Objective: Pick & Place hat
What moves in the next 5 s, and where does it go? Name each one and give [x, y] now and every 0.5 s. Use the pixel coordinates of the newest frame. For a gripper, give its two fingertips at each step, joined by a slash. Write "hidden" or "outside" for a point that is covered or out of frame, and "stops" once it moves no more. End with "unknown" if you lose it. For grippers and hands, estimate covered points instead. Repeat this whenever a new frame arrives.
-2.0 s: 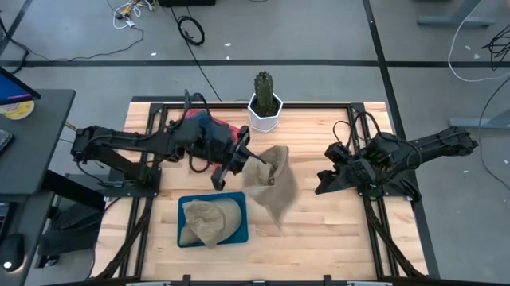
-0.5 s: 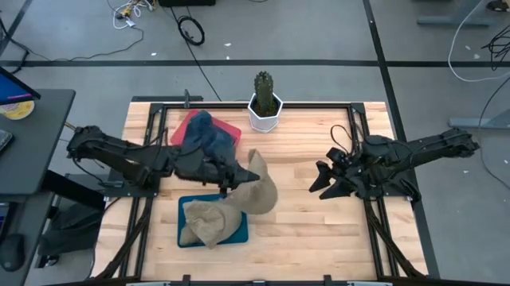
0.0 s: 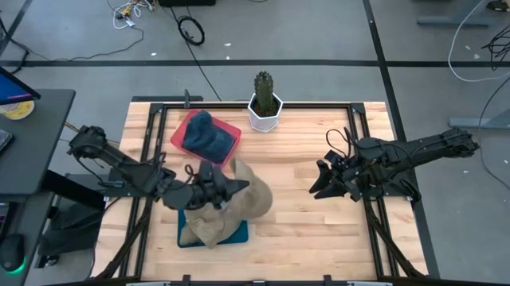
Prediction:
beige cap: [246, 195] [225, 211] [219, 213] [219, 214] [218, 216] [217, 218] stops
robot's left gripper: [250, 182]/[250, 182] [234, 202]/[234, 202] [225, 203]/[226, 203] [227, 204]/[227, 203] [230, 206]/[231, 206] [219, 213]/[220, 213] [212, 221]/[218, 220] [200, 223]/[210, 223] [188, 217]/[194, 217] [191, 220]/[197, 221] [195, 220]/[202, 222]
robot's right gripper: [316, 197]/[311, 192] [316, 198]/[312, 195] [314, 195]/[311, 192] [311, 191]/[309, 189] stops

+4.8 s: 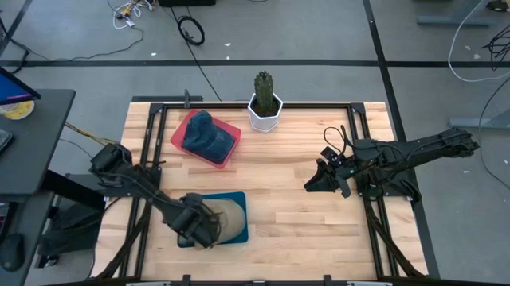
robot's left gripper: [192, 219]/[198, 220] [189, 221]/[196, 224] [206, 200]/[210, 203] [234, 178]/[234, 178] [283, 165]/[283, 165] [301, 160]/[301, 160] [268, 149]/[268, 149] [232, 150]/[232, 150] [208, 152]/[208, 152] [194, 155]/[194, 155] [188, 155]/[188, 155]
robot's right gripper: [307, 190]/[305, 187] [308, 192]/[306, 189] [310, 193]/[308, 191] [316, 187]/[316, 187] [322, 182]/[322, 182] [328, 164]/[328, 164] [327, 163]/[327, 163] [326, 159]/[325, 158] [321, 160]/[321, 160] [317, 162]/[317, 162] [317, 162]/[317, 162]

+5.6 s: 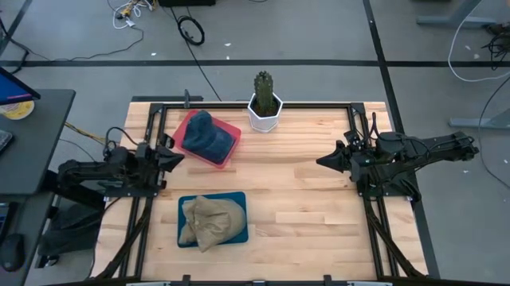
robot's left gripper: [184, 156]/[184, 156] [198, 166]/[198, 166] stops
robot's right gripper: [317, 162]/[317, 162] [317, 162]/[317, 162] [317, 162]/[317, 162] [318, 162]/[318, 162] [325, 161]/[325, 161] [343, 156]/[343, 156] [347, 157]/[347, 157] [345, 157]/[345, 157] [324, 169]/[324, 169] [319, 167]/[319, 167] [316, 168]/[316, 168]

